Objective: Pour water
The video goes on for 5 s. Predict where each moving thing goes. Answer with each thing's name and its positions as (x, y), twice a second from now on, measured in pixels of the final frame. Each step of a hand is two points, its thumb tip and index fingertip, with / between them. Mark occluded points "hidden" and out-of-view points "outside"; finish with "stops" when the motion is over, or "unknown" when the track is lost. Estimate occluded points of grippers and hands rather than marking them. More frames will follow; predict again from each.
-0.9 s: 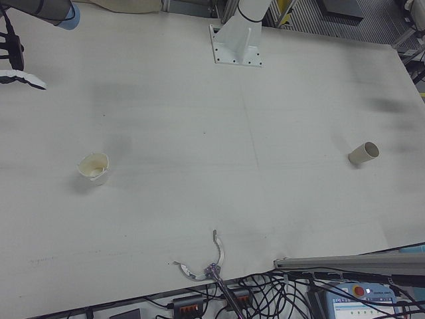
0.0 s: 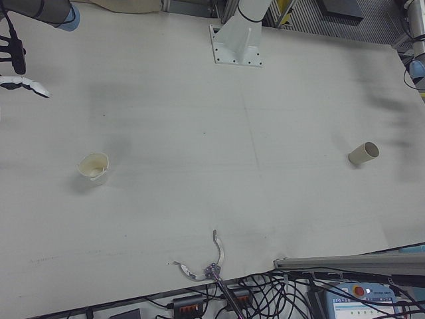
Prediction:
tall beige cup: (363, 154) (363, 154) (363, 154) (363, 154) (363, 154) (363, 154) (363, 153) (363, 152) (365, 149) (367, 145) (368, 143)
left five-fingered robot hand: (50, 97)/(0, 159) (51, 97)/(0, 161) (52, 97)/(0, 162) (52, 97)/(0, 162) (51, 97)/(0, 162) (49, 98)/(0, 163) (43, 96)/(0, 162) (18, 90)/(0, 157) outside outside outside
right five-fingered robot hand: outside outside (381, 128)/(404, 172) (368, 131)/(388, 175) (362, 133)/(382, 178) (357, 135)/(376, 180) (352, 137)/(371, 182) (349, 140)/(366, 183) (350, 141)/(367, 181) (353, 140)/(369, 178) (355, 139)/(371, 177)

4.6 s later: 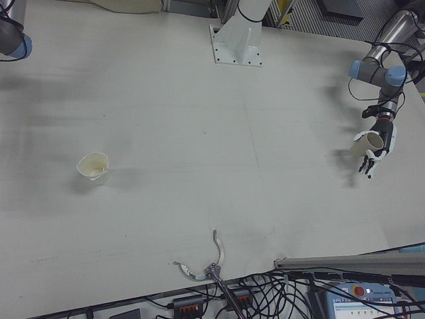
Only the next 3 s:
white crumpled paper cup: (94, 169) (94, 169) (94, 169) (99, 166) (106, 163) (113, 159) (130, 147)
left five-fingered robot hand: outside outside (84, 148)/(74, 191) (93, 147)/(87, 189) (105, 147)/(108, 186) (118, 147)/(128, 183) (135, 138)/(154, 175)
right five-fingered robot hand: (354, 140)/(370, 177) (355, 139)/(372, 177) (357, 138)/(373, 176) (358, 137)/(374, 175) (359, 136)/(375, 173) (360, 135)/(375, 172) (349, 135)/(362, 173)

